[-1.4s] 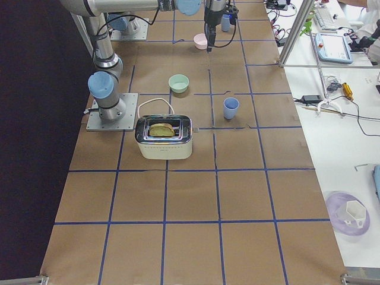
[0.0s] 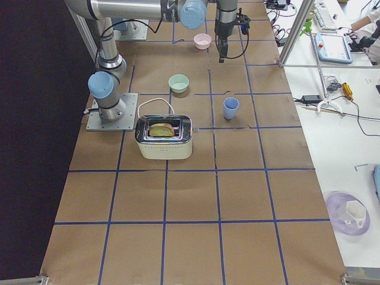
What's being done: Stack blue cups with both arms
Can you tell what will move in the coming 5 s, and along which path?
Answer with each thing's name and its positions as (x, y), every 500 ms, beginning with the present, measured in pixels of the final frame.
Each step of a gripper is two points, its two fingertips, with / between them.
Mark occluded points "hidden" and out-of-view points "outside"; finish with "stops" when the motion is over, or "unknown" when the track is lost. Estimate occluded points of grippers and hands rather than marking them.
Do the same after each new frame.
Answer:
blue cup: (231, 108) (231, 108) (231, 108) (231, 108) (230, 108) (230, 109) (229, 108) (228, 100) (227, 87) (227, 75) (228, 65)
blue cup: hidden hidden (226, 21) (226, 21) (226, 21) (226, 21) (227, 20) (227, 28) (228, 40) (228, 51) (229, 57)
right gripper: (221, 63)/(221, 59) (230, 80)/(229, 75) (239, 97)/(238, 92) (240, 108)/(239, 102) (236, 114)/(235, 108) (232, 119)/(231, 113) (231, 114)/(231, 111) (231, 103)/(231, 101) (230, 90)/(230, 88) (229, 77)/(229, 75) (230, 66)/(230, 64)
left gripper: outside outside outside outside outside (228, 24)/(228, 20) (228, 21)/(228, 18) (228, 27)/(228, 24) (228, 38)/(228, 35) (227, 48)/(227, 45) outside

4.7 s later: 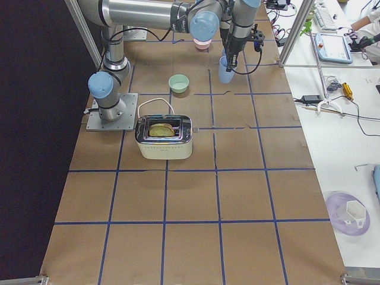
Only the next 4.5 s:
blue cup: (226, 69) (229, 61) (232, 52) (235, 43) (230, 35) (229, 38) (230, 44) (230, 47) (230, 50) (230, 52)
right gripper: (229, 71)/(229, 69) (231, 62)/(231, 59) (233, 52)/(233, 50) (235, 43)/(235, 41) (230, 35)/(230, 33) (229, 38)/(229, 36) (230, 43)/(230, 42) stops

